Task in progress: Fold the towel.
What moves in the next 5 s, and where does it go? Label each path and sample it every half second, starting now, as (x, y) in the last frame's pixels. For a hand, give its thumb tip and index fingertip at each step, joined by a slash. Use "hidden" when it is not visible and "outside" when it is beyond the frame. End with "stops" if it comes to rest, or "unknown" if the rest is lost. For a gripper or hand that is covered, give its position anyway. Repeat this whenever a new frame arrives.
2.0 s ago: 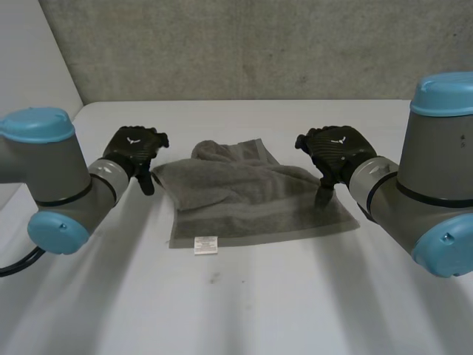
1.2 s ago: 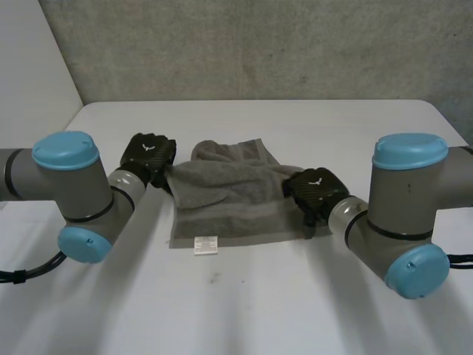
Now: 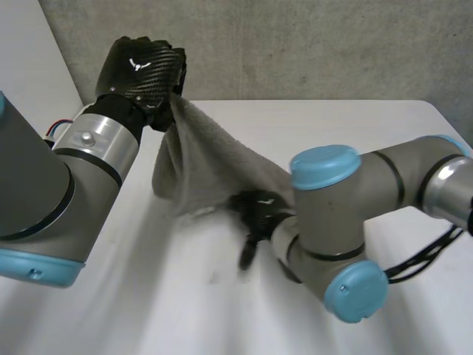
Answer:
gray towel: (231, 175) (244, 192) (255, 206) (253, 207) (253, 209) (265, 209) (275, 206) (290, 185) (293, 237) (293, 251) (294, 254)
left robot hand: (170, 118)/(180, 93) (192, 168)/(203, 143) (210, 209)/(222, 184) (210, 211)/(222, 187) (220, 222)/(231, 196) (242, 230)/(251, 201) (227, 211)/(233, 184) (145, 106)/(162, 83) (176, 177)/(194, 125) (186, 244)/(207, 191) (191, 278)/(212, 237)
right robot hand: (244, 267)/(230, 206) (306, 257)/(282, 199) (344, 246)/(315, 193) (285, 229)/(273, 191) (283, 207)/(280, 179) (310, 214)/(304, 185) (330, 202)/(318, 172) (364, 148)/(329, 107) (325, 178)/(306, 148) (328, 204)/(311, 175) (336, 221)/(318, 190)

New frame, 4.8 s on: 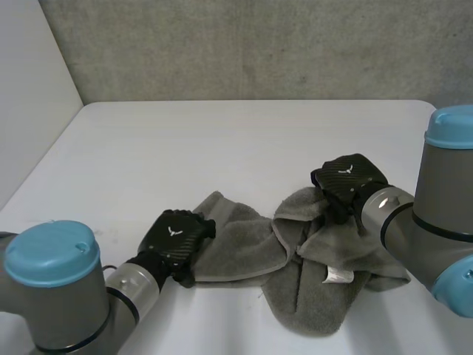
gray towel: (293, 254) (297, 253) (280, 251) (215, 122) (235, 181) (244, 204) stops
left robot hand: (189, 284)/(212, 235) (194, 257)/(208, 234) (134, 212)/(147, 191) (88, 76)/(96, 48) (125, 182)/(134, 157) (136, 217)/(146, 193) (135, 217)/(146, 193) (135, 219)/(146, 194) (136, 221)/(147, 197) (138, 224)/(149, 200) (138, 224)/(149, 200)
right robot hand: (336, 220)/(318, 189) (338, 217)/(319, 186) (357, 233)/(327, 203) (334, 118)/(307, 89) (324, 209)/(294, 187) (337, 264)/(309, 230) (354, 295)/(329, 243) (346, 283)/(329, 235) (335, 270)/(322, 229) (331, 273)/(320, 237) (350, 268)/(336, 234)

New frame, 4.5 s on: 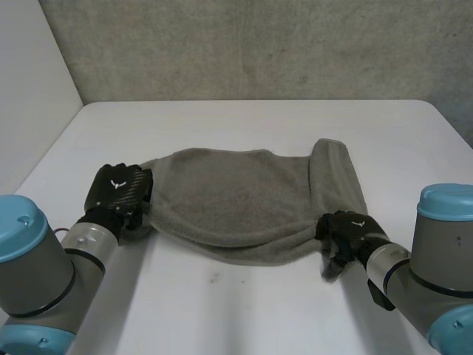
gray towel: (244, 204) (246, 202) (248, 180) (250, 158) (246, 157) (246, 103) (238, 124) (241, 163) (248, 199) (256, 217) (257, 204)
left robot hand: (138, 224)/(149, 200) (138, 224)/(149, 200) (110, 189)/(123, 161) (82, 155)/(97, 122) (60, 124)/(78, 90) outside (126, 143)/(134, 123) (122, 198)/(137, 169) (118, 251)/(140, 213) (122, 233)/(146, 198) (150, 179)/(167, 150)
right robot hand: (331, 273)/(320, 237) (350, 268)/(336, 234) (394, 199)/(384, 165) (438, 129)/(432, 96) (469, 92)/(456, 62) (430, 26)/(422, 17) (379, 117)/(363, 98) (387, 200)/(361, 171) (408, 253)/(373, 219) (406, 233)/(372, 204) (368, 177)/(347, 148)

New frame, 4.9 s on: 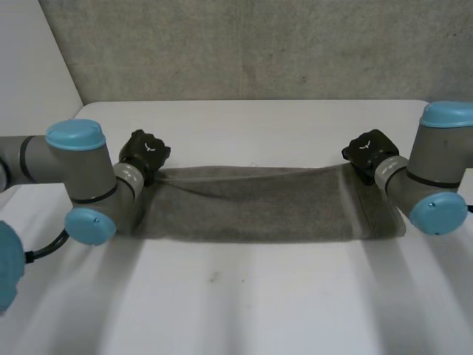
gray towel: (258, 205) (252, 201) (250, 199) (250, 199) (248, 198) (312, 209) (285, 209) (258, 210) (253, 210) (253, 210) (249, 210)
left robot hand: (151, 182)/(166, 156) (148, 169)/(168, 127) (138, 177)/(155, 120) (123, 199)/(132, 129) (125, 204)/(134, 133) (124, 206)/(133, 135) (126, 207)/(135, 135) (128, 207)/(138, 135) (169, 224)/(186, 171) (200, 237)/(220, 206) (189, 244)/(207, 219)
right robot hand: (367, 182)/(346, 157) (369, 158)/(350, 113) (377, 180)/(360, 132) (389, 233)/(372, 192) (399, 228)/(381, 196) (472, 212)/(472, 177) (384, 212)/(371, 169) (296, 213)/(269, 161) (309, 234)/(283, 176) (333, 250)/(309, 190) (332, 253)/(309, 192)

